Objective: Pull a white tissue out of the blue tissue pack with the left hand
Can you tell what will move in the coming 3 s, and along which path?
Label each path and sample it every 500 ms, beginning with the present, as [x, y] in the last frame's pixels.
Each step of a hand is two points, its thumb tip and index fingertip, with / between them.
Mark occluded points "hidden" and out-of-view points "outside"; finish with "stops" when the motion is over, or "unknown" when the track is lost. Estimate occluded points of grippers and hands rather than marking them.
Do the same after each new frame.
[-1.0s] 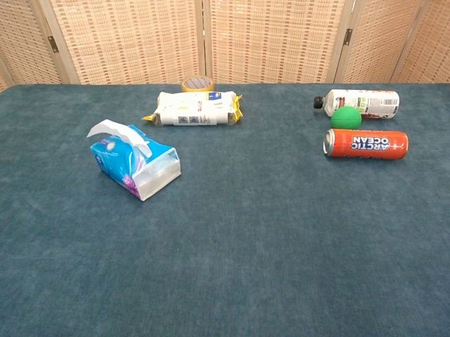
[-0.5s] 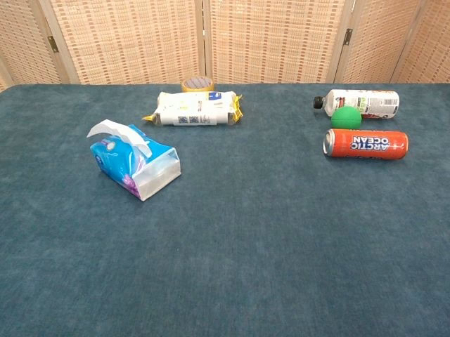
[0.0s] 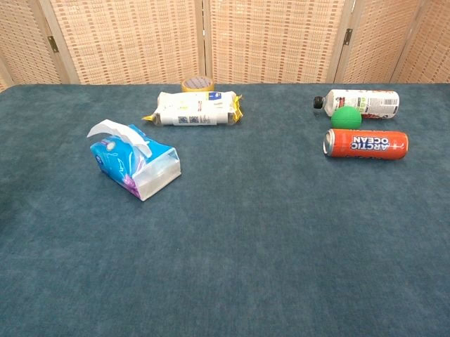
blue tissue pack: [136, 163] [136, 163] [136, 163] [136, 163] [131, 166] [127, 171] [127, 171]
white tissue: [122, 134] [122, 134] [122, 134] [123, 134] [115, 133] [102, 96] [41, 36]
left robot hand: outside [86, 146]/[111, 114] [123, 144]/[143, 123] [121, 138]/[134, 128] [110, 120]/[117, 121] [90, 46]/[100, 49] outside

